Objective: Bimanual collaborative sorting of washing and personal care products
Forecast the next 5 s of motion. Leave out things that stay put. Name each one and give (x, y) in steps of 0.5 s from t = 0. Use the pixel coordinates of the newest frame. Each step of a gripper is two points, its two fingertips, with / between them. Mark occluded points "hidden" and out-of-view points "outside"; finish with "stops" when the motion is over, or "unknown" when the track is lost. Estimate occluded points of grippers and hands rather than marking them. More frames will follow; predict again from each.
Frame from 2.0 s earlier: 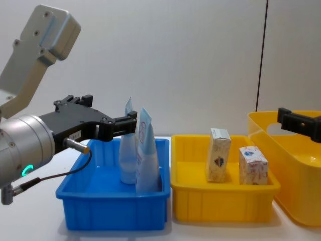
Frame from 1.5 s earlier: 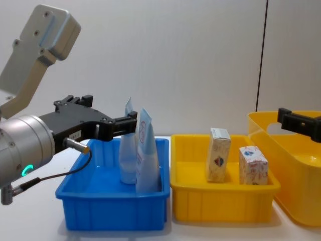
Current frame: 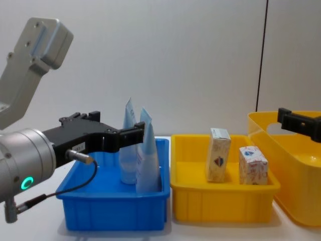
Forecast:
light blue facial cleanser tube: (147, 153) (147, 153) (147, 153) (147, 152) (147, 152) (145, 151) (142, 150) (141, 134) (140, 110) (139, 85) (161, 90)
left gripper: (96, 116)/(141, 128) (114, 127)/(157, 134) (122, 134)/(164, 139) (124, 140)/(164, 144) (126, 145)/(164, 149) (130, 147)/(160, 150) (137, 147)/(154, 149) (140, 131)/(152, 132) (140, 106)/(152, 106) (140, 80)/(152, 79) (164, 85)/(175, 84)

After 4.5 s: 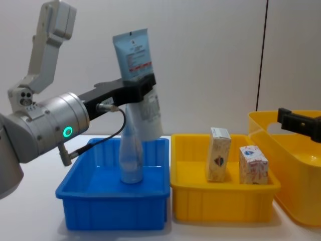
light blue facial cleanser tube: (139, 85) (161, 90) (183, 94) (188, 97) (189, 98) (189, 98) (190, 98) (189, 98) (188, 99) (189, 100) (207, 90)
left gripper: (140, 80)/(152, 79) (164, 85)/(175, 84) (188, 89)/(199, 88) (193, 91)/(204, 90) (195, 92)/(206, 91) (195, 92)/(206, 91) (195, 92)/(206, 91) (194, 92)/(205, 91) (193, 92)/(204, 91) (192, 92)/(207, 91) (184, 92)/(216, 91)
right gripper: (282, 115)/(320, 108) (278, 115)/(320, 108) (274, 114)/(319, 108) (255, 115)/(297, 107) (230, 128)/(268, 111) (200, 138)/(238, 116) (175, 146)/(213, 122) (164, 146)/(201, 123) (165, 139)/(190, 127) (165, 138)/(190, 127) (185, 130)/(209, 118)

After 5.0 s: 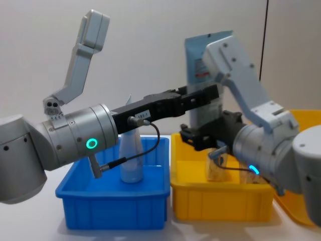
light blue facial cleanser tube: (207, 90) (258, 64) (312, 39) hidden hidden hidden (320, 118) (319, 148) (319, 148) hidden hidden
right gripper: (185, 130)/(209, 118) (231, 104)/(257, 94) (289, 80)/(316, 73) (313, 98)/(320, 92) (315, 120)/(320, 113) (314, 129)/(320, 122) (309, 133)/(320, 124) (306, 134)/(320, 123) (307, 130)/(320, 119) (312, 112)/(320, 103) (313, 107)/(320, 99)

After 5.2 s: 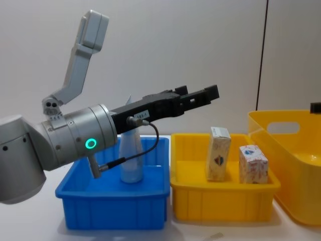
left gripper: (184, 91)/(216, 91) (184, 91)/(216, 91) (184, 91)/(216, 91) (182, 92)/(214, 93) (163, 101)/(198, 105) (145, 109)/(181, 118) (123, 110)/(162, 122) (99, 104)/(142, 119) (90, 100)/(134, 117) stops
right gripper: (313, 108)/(320, 100) (313, 104)/(320, 97) (314, 83)/(320, 78) (313, 73)/(320, 69) (301, 89)/(320, 84) (289, 104)/(320, 98) (283, 113)/(320, 107) (282, 115)/(320, 108) (282, 115)/(320, 108) (282, 115)/(320, 108) (273, 123)/(316, 116)

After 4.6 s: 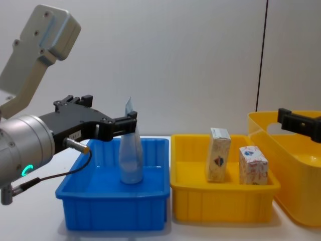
pink and white soap box: (253, 170) (253, 170) (253, 170) (253, 170) (253, 170) (253, 170) (253, 170) (253, 170) (253, 170) (249, 170) (242, 165)
right gripper: (282, 115)/(320, 108) (271, 125)/(315, 118) (259, 135)/(306, 127) (244, 143)/(291, 135) (228, 152)/(273, 144) (226, 160)/(271, 152) (231, 161)/(276, 153) (229, 164)/(273, 156) (227, 167)/(270, 159) (232, 168)/(264, 161) (232, 161)/(257, 156)

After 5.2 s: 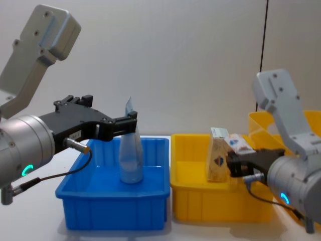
pink and white soap box: (240, 163) (234, 113) (257, 64) (308, 50) hidden hidden (319, 144) (315, 152) (312, 160) (311, 164) (311, 164)
right gripper: (231, 157)/(255, 152) (228, 101)/(252, 100) (234, 58)/(257, 58) outside outside outside outside outside (300, 114)/(320, 107) (296, 112)/(320, 106) (290, 110)/(320, 104)

